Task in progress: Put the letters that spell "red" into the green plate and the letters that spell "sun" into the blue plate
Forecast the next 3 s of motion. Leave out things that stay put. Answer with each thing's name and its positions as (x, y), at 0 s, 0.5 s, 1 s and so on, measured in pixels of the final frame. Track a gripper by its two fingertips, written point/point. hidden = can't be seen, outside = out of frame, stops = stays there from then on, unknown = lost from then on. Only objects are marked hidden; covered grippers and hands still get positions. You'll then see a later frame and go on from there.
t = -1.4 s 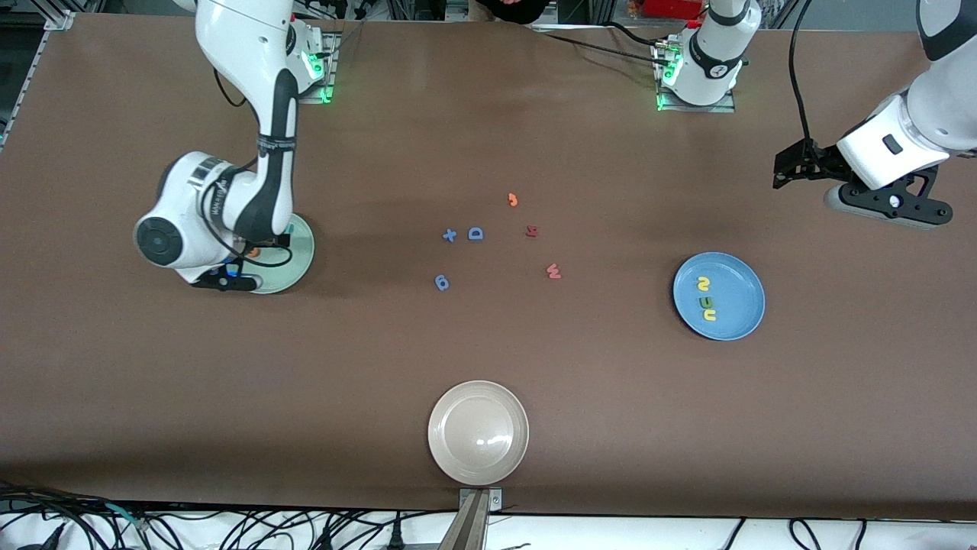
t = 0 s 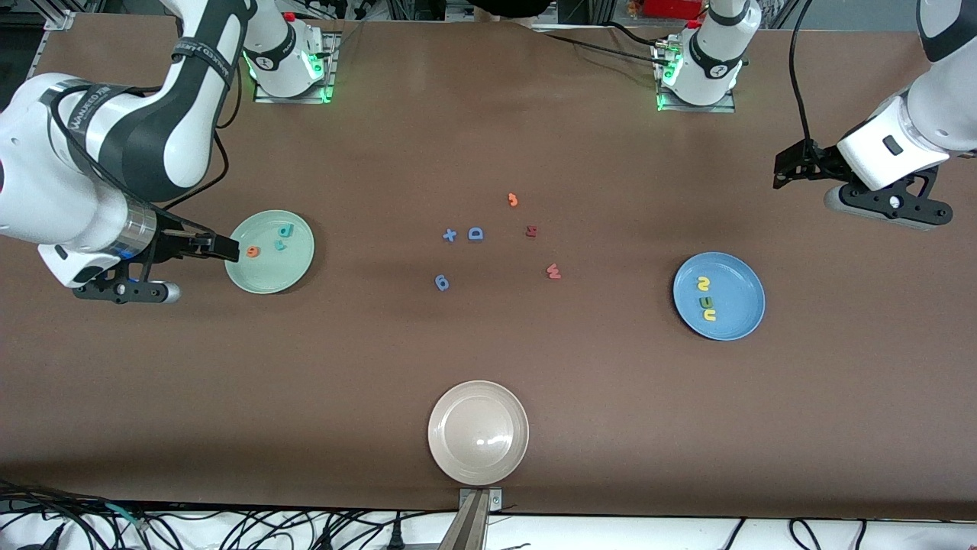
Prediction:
robot's right gripper: (185, 253)/(235, 255) (156, 256)/(212, 257) (133, 268)/(188, 267) (119, 267)/(176, 263) (98, 265)/(155, 261) (94, 250)/(152, 245) (106, 245)/(162, 244)

